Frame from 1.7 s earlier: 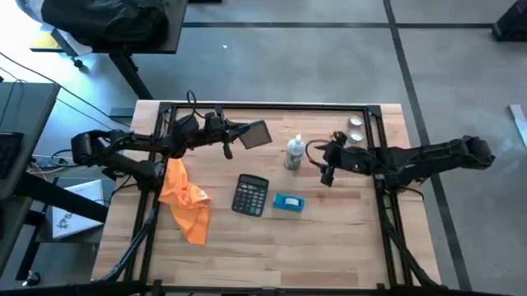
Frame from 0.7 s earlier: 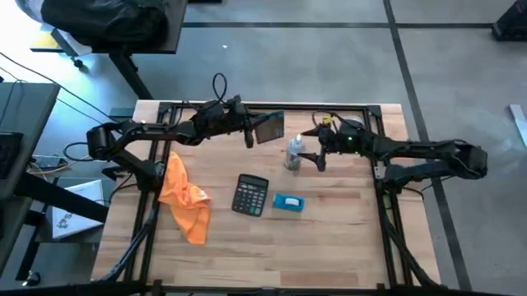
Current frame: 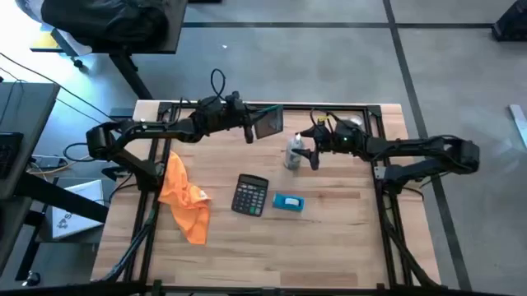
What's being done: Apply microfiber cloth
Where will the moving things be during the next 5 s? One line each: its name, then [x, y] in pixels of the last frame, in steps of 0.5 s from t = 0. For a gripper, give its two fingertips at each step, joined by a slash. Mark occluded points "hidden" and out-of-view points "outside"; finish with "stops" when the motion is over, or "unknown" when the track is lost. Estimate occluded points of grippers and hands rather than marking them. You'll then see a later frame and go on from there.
dark glass screen: [268, 122] [273, 124] [277, 127] [279, 120] [285, 109] [295, 110] [298, 108] [298, 108] [299, 107] [297, 105] [295, 103]
left gripper: [268, 112]/[268, 110] [273, 114]/[272, 112] [278, 116]/[277, 114] [281, 110]/[280, 108] [286, 99]/[285, 97] [296, 99]/[295, 97] [298, 96]/[297, 95] [298, 97]/[297, 95] [299, 96]/[298, 95] [297, 90]/[296, 89] [295, 86]/[294, 84]
right gripper: [291, 150]/[295, 133] [291, 149]/[294, 133] [290, 149]/[294, 133] [289, 149]/[293, 135] [288, 150]/[292, 137] [288, 152]/[292, 139] stops

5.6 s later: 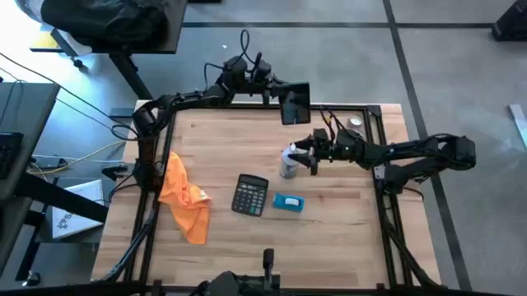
dark glass screen: [295, 104] [295, 104] [294, 104] [294, 104] [292, 104] [291, 104] [290, 105] [287, 102] stops
right gripper: [287, 155]/[291, 143] [288, 157]/[291, 144] [288, 160]/[290, 144] [288, 162]/[289, 144] [289, 163]/[286, 145] [289, 163]/[284, 147] [288, 162]/[282, 149] [281, 157]/[280, 145] [277, 157]/[279, 145] stops

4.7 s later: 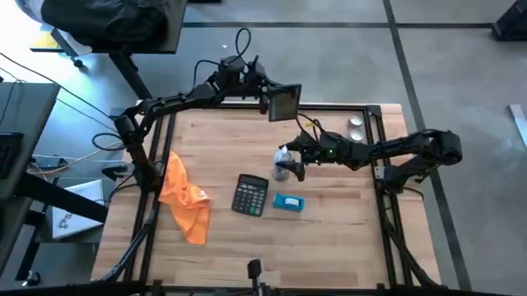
dark glass screen: [284, 103] [285, 104] [286, 104] [287, 109] [286, 112] [285, 114] [285, 115] [284, 113] [284, 113] [284, 113] [284, 104]
left gripper: [287, 88]/[286, 86] [287, 89]/[287, 86] [288, 91]/[288, 89] [288, 98]/[288, 96] [288, 101]/[288, 98] [287, 103]/[288, 101] [287, 104]/[288, 102] [287, 102]/[287, 99] [287, 103]/[287, 100] [287, 104]/[287, 101] [285, 95]/[286, 92]

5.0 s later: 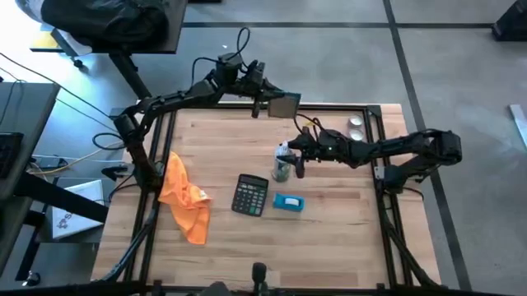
clear spray bottle: [282, 163] [282, 162] [283, 159] [283, 157] [284, 154] [284, 152] [284, 155] [283, 157] [283, 158] stops

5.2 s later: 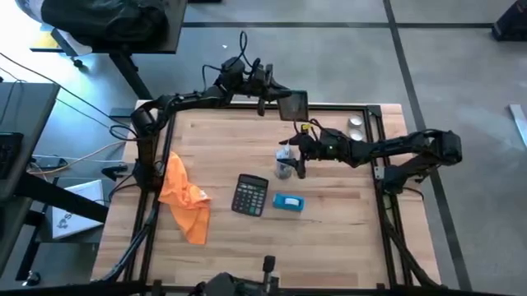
dark glass screen: [293, 105] [292, 107] [291, 109] [291, 109] [291, 110] [291, 110] [290, 109] [289, 106] [289, 107] [289, 108] [290, 94]
left gripper: [292, 94]/[292, 91] [291, 96]/[292, 93] [291, 97]/[291, 95] [291, 97]/[291, 95] [291, 97]/[291, 95] [291, 98]/[291, 95] [290, 97]/[291, 94] [289, 94]/[289, 91] [289, 95]/[289, 92] [289, 95]/[289, 93] [288, 82]/[288, 79]
right gripper: [277, 160]/[279, 142] [277, 161]/[280, 143] [278, 162]/[280, 144] [278, 159]/[280, 145] [278, 157]/[281, 142] [278, 155]/[282, 139] [278, 154]/[283, 137] [279, 154]/[284, 138] [280, 157]/[283, 140] [284, 151]/[288, 138] [284, 151]/[288, 138]

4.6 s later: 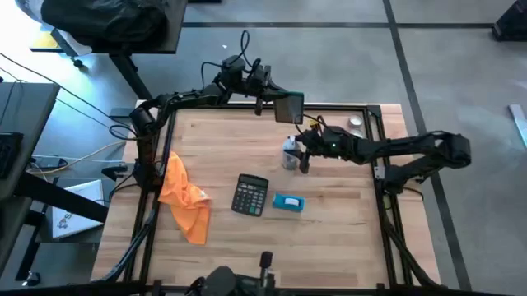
dark glass screen: [289, 108] [290, 92] [289, 93] [286, 94] [282, 94] [279, 94] [277, 93] [276, 94] [278, 96] [278, 89] [284, 90]
left gripper: [289, 95]/[289, 93] [288, 80]/[287, 77] [288, 82]/[287, 79] [285, 82]/[285, 80] [283, 82]/[283, 79] [280, 81]/[280, 78] [278, 79]/[278, 77] [277, 81]/[277, 79] [278, 85]/[278, 82] [279, 76]/[278, 74] [285, 77]/[284, 75]
right gripper: [284, 150]/[288, 137] [284, 151]/[288, 138] [290, 150]/[295, 136] [292, 145]/[297, 134] [294, 140]/[298, 132] [295, 141]/[298, 131] [297, 141]/[298, 130] [297, 140]/[298, 129] stops

